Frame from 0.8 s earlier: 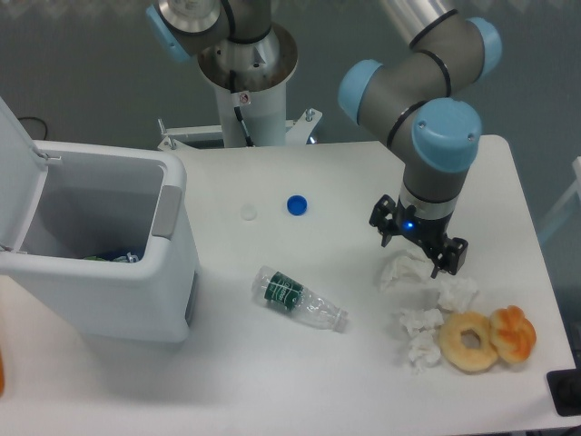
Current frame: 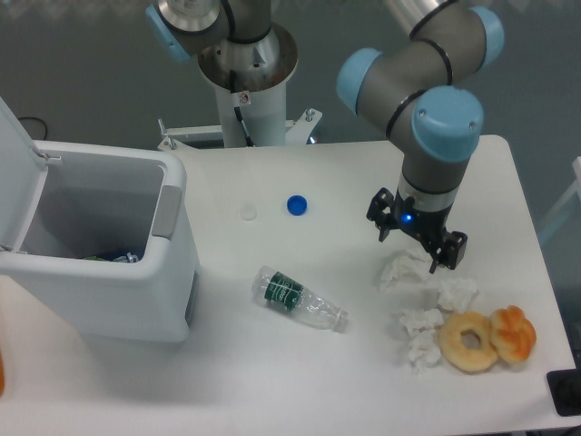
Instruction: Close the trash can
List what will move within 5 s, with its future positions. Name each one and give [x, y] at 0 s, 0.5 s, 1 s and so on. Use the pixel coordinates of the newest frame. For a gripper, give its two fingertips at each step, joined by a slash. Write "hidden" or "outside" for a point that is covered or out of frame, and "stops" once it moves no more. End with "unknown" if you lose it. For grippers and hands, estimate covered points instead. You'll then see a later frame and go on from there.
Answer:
gripper: [432, 267]/[385, 238] [425, 250]/[373, 229] [390, 229]/[329, 215] [311, 203]/[242, 194] [237, 154]/[159, 143] [122, 141]/[35, 116] [62, 127]/outside [22, 120]/outside [14, 123]/outside [19, 128]/outside [33, 132]/outside

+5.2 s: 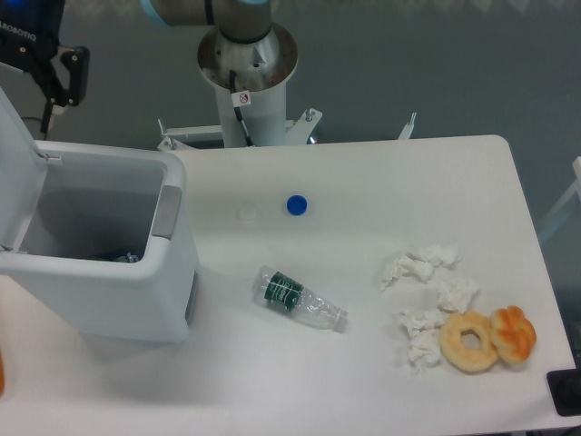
white trash can lid: [14, 173] [24, 173] [35, 173] [52, 184] [62, 193] [66, 196] [71, 199] [74, 202] [76, 203] stops
gripper: [40, 128]/outside [81, 138]/outside [129, 145]/[48, 128] [165, 159]/[88, 147] [191, 177]/[117, 168] [194, 184]/[121, 176] [203, 201]/[133, 195] [217, 210]/[148, 206] [216, 211]/[148, 207] [218, 213]/[152, 209] [224, 215]/[159, 211]

